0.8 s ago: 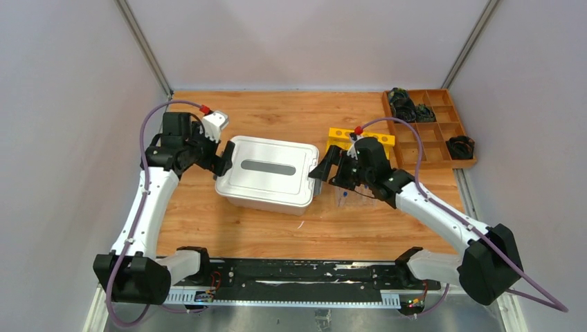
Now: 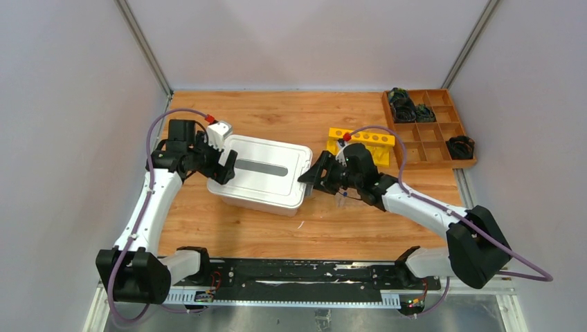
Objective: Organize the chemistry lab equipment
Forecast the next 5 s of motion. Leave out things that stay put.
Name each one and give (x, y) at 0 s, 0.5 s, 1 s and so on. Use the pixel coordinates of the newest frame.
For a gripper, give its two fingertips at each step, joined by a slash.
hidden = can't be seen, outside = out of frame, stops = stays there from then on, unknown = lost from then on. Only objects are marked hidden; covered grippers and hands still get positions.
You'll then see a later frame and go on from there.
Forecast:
white lidded plastic storage box: (259, 174) (259, 174) (258, 173) (257, 172) (256, 171) (254, 170) (251, 169) (252, 168) (254, 167) (255, 165) (259, 158)
robot's left gripper: (213, 161)/(234, 174) (214, 159)/(235, 173) (214, 159)/(235, 173) (196, 166)/(218, 171) (210, 172)/(225, 173) (210, 170)/(219, 171) (207, 169)/(216, 170) (206, 165)/(215, 165) (194, 149)/(215, 150) (194, 189)/(217, 195) (211, 179)/(233, 184)
robot's right gripper: (298, 179)/(309, 185) (295, 176)/(309, 180) (300, 170)/(307, 171) (305, 165)/(317, 167) (290, 163)/(306, 166) (286, 164)/(299, 168) (283, 158)/(295, 162) (283, 147)/(296, 150) (307, 139)/(332, 139) (390, 171)/(421, 176) (414, 183)/(440, 196)

